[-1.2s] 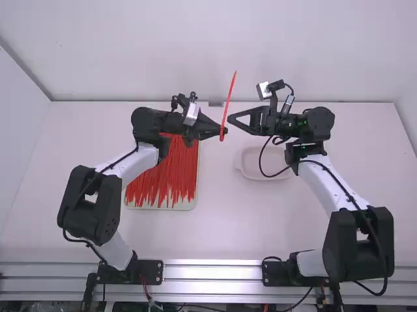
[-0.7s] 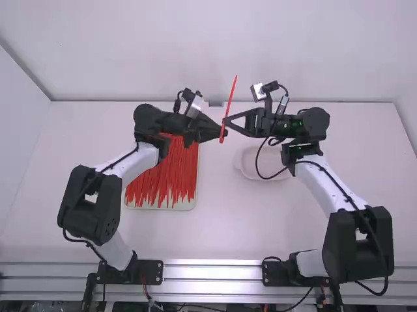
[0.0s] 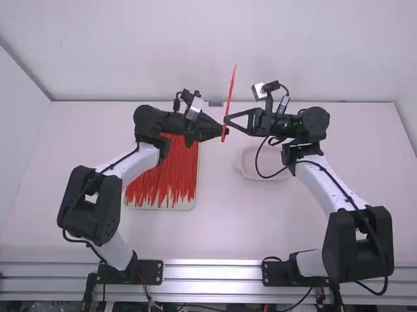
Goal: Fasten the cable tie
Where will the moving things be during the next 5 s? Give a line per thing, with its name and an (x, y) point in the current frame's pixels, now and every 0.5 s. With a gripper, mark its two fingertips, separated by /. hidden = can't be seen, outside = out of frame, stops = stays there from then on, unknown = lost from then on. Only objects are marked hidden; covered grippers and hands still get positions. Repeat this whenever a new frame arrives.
red cable tie: (229, 105) (231, 103) (247, 102) (262, 101) (270, 111) (273, 129) (270, 139) (267, 148) (267, 155) stops
robot's left gripper: (229, 132)/(229, 132) (229, 129)/(229, 130) (224, 107)/(222, 131) (197, 100)/(195, 116) (200, 111)/(200, 118) (206, 124)/(211, 129) (205, 128)/(211, 133) (205, 128)/(211, 134) (205, 128)/(211, 133) (198, 130)/(207, 133) (187, 136)/(201, 138)
robot's right gripper: (225, 120)/(225, 120) (227, 118)/(227, 118) (229, 121)/(229, 121) (257, 115)/(257, 115) (269, 120)/(269, 120) (269, 134)/(269, 134) (268, 143)/(268, 143) (265, 152)/(265, 152) (261, 154)/(273, 157) (255, 153)/(278, 159) (253, 155)/(279, 159)

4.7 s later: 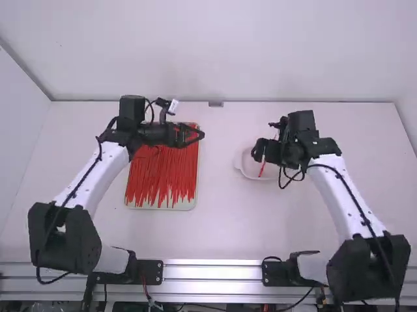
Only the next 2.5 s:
robot's left gripper: (192, 133)/(204, 135) (183, 133)/(197, 135) (165, 127)/(179, 134) (150, 143)/(160, 146) (139, 167)/(140, 167) (138, 183)/(138, 183)
robot's right gripper: (252, 153)/(277, 158) (257, 152)/(283, 155) (288, 151)/(310, 152) (298, 155)/(310, 155) (302, 167)/(303, 167) (297, 179)/(297, 179)

